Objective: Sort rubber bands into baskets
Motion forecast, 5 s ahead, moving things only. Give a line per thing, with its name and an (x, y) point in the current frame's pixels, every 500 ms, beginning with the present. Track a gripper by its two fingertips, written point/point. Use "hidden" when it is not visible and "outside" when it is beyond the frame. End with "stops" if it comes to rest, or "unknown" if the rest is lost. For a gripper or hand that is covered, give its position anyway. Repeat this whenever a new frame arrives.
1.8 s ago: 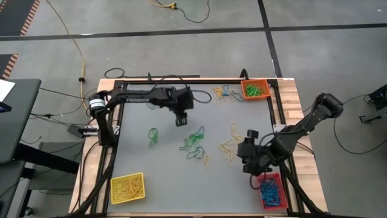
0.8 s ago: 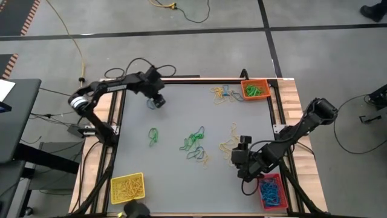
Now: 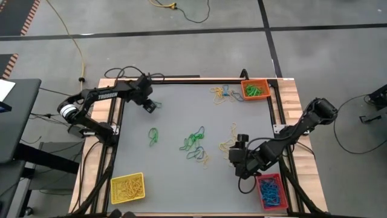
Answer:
blue rubber band: (151, 104) (151, 104) (151, 104) (159, 110) (173, 120) (189, 128) (205, 136) (209, 137) (208, 138) (207, 140) hidden
robot's left gripper: (145, 101)/(149, 105) (145, 102)/(149, 105) (147, 105)/(147, 105) (150, 101)/(150, 101) (173, 114)/(173, 114) (197, 128)/(197, 128) (209, 135)/(209, 135) (209, 133)/(209, 133) (209, 136)/(209, 136) (209, 138)/(209, 138) (202, 140)/(202, 144)
robot's right gripper: (229, 157)/(230, 148) (229, 158)/(230, 149) (229, 159)/(230, 149) (224, 158)/(224, 149) (215, 160)/(215, 150) (206, 153)/(207, 143) (204, 142)/(207, 134) (203, 144)/(206, 136) (202, 142)/(205, 135) (204, 138)/(205, 138) (220, 153)/(220, 153)

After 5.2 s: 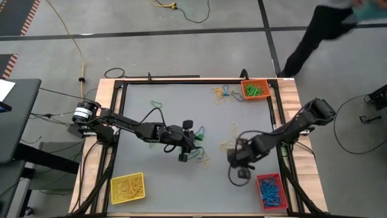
robot's left gripper: (202, 141)/(201, 147) (202, 141)/(201, 147) (205, 137)/(204, 143) (205, 137)/(205, 143) (205, 137)/(205, 143) (203, 138)/(203, 144) (197, 147)/(197, 153) (196, 149)/(196, 154) (198, 151)/(198, 153) (197, 146)/(197, 146) (200, 145)/(200, 145)
robot's right gripper: (237, 164)/(237, 164) (268, 188)/(268, 187) (276, 187)/(276, 186) (278, 189)/(280, 183) (278, 186)/(280, 179) (257, 172)/(258, 165) (232, 155)/(232, 148) (231, 152)/(232, 144) (229, 151)/(230, 144) (229, 151)/(230, 144) (220, 155)/(221, 148)

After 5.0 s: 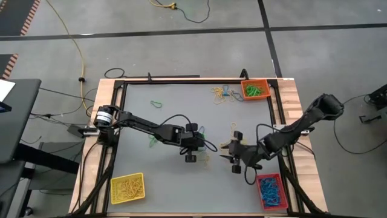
blue rubber band: (200, 153) (200, 153) (200, 153) (200, 153) (201, 152) (203, 150) (222, 160) (254, 177) (264, 182) stops
robot's right gripper: (220, 155)/(221, 148) (216, 148)/(217, 141) (208, 149)/(209, 143) (203, 151)/(204, 146) (204, 148)/(204, 148) (205, 148)/(205, 148) (222, 155)/(222, 154) (258, 179)/(258, 179) (275, 188)/(275, 187) (276, 190)/(277, 187) (271, 185)/(272, 176)

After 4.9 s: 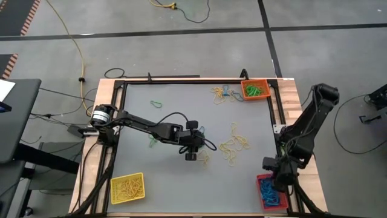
blue rubber band: (201, 131) (201, 131) hidden hidden hidden (201, 131) (201, 131) (204, 127) (206, 124) (218, 138) (238, 157)
robot's left gripper: (202, 139)/(201, 145) (202, 135)/(201, 141) (202, 126)/(202, 132) (211, 116)/(211, 123) (205, 116)/(206, 122) (196, 124)/(197, 130) stops
robot's right gripper: (272, 187)/(274, 179) (264, 175)/(265, 167) (251, 160)/(252, 151) (241, 135)/(245, 127) (226, 132)/(230, 124) (212, 131)/(215, 123) (202, 132)/(205, 124) (202, 129)/(202, 129) (208, 120)/(208, 120) (219, 129)/(219, 129) (239, 154)/(239, 153)

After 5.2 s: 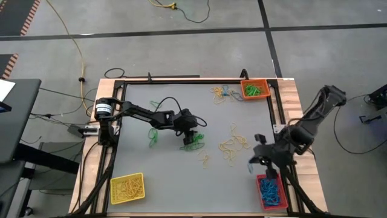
blue rubber band: (250, 168) (268, 179) (272, 187) (267, 189) (265, 188) (264, 188) (262, 184) (258, 175) (254, 163) (248, 154) (241, 147)
robot's right gripper: (250, 163)/(250, 163) (272, 178)/(272, 178) (278, 189)/(278, 189) (272, 191)/(272, 190) (268, 189)/(268, 188) (266, 192)/(266, 190) (263, 186)/(263, 184) (260, 175)/(260, 173) (255, 161)/(255, 159) (248, 150)/(248, 148) (243, 144)/(244, 142)

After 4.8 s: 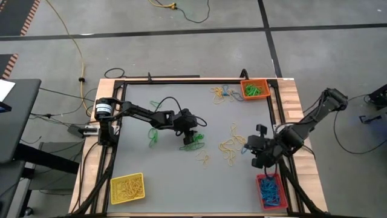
blue rubber band: (244, 150) (236, 144) (230, 131) (230, 127) (231, 122) (231, 119) (232, 116) (234, 111) (239, 108) hidden hidden
robot's right gripper: (245, 147)/(245, 145) (236, 141)/(236, 139) (231, 129)/(231, 127) (231, 118)/(231, 116) (231, 117)/(232, 116) (232, 117)/(232, 116) (232, 112)/(233, 111) (234, 108)/(235, 107) (240, 101)/(241, 100) (244, 120)/(245, 119) (256, 150)/(256, 149)

